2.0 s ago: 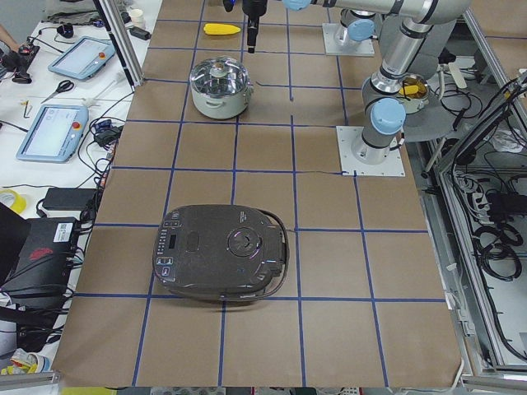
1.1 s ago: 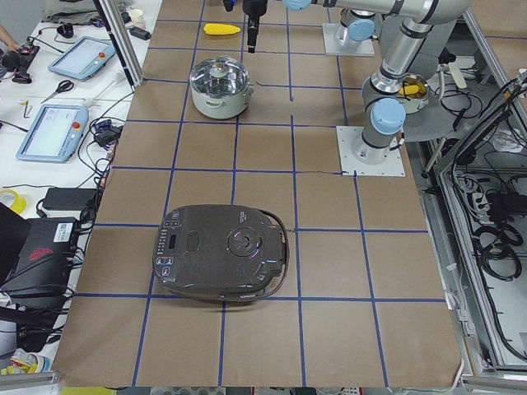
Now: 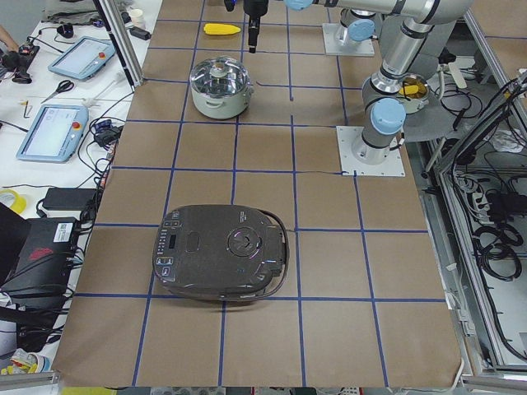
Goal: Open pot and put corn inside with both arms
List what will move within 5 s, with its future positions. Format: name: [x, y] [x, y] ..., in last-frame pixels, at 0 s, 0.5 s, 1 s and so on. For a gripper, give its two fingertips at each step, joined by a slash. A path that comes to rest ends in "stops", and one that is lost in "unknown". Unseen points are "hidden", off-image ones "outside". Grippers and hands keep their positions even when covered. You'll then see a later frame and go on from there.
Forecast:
robot's left gripper: [252, 55]/[253, 38] [252, 55]/[254, 38] [253, 55]/[254, 38] [253, 55]/[254, 38] [252, 55]/[254, 38] [252, 55]/[254, 39] [252, 55]/[254, 39] [253, 56]/[254, 39] [251, 62]/[252, 45] [225, 74]/[227, 58] [214, 77]/[217, 63]
robot's right gripper: outside outside outside outside outside [235, 3]/outside [226, 13]/[227, 2] [222, 27]/[223, 17] [222, 36]/[223, 26] [223, 39]/[224, 30] [222, 33]/[222, 29]

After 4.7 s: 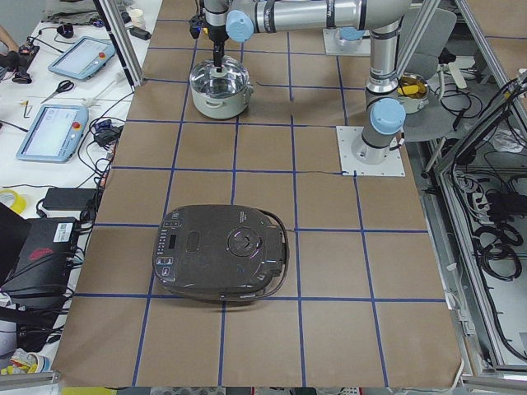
glass pot lid: [219, 75] [219, 75] [219, 75] [217, 72] [213, 76] [206, 94] [209, 116] [217, 140] [225, 165] [227, 170] [227, 170]
yellow corn cob: [221, 29] hidden hidden hidden hidden [231, 4] [228, 18] [223, 41] [218, 64] [219, 79] [221, 87]
robot's left gripper: [219, 74]/[221, 59] [213, 78]/[216, 64] [214, 78]/[216, 68] [215, 77]/[217, 69] [208, 67]/[210, 59] [199, 92]/[200, 83] [197, 132]/[199, 123] [214, 162]/[214, 153] [222, 169]/[222, 160] [222, 170]/[223, 159] [218, 158]/[220, 141]
robot's right gripper: [223, 39]/[223, 31] [222, 26]/[223, 23] [232, 1]/outside outside [231, 1]/outside [229, 8]/[229, 5] [223, 35]/[224, 31] [219, 63]/[219, 58] [218, 77]/[218, 71] [217, 78]/[218, 66] [216, 64]/[217, 51]

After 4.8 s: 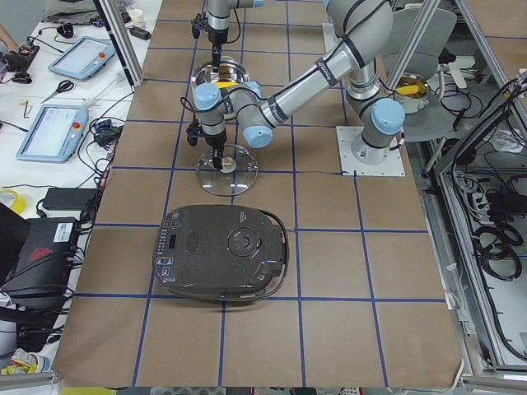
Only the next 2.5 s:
robot's left gripper: [220, 168]/[221, 151] [220, 128]/[223, 111] [234, 76]/[237, 59] [251, 56]/[252, 40] stops
robot's right gripper: [216, 73]/[217, 60] [215, 37]/[216, 25] [224, 5]/outside outside outside outside

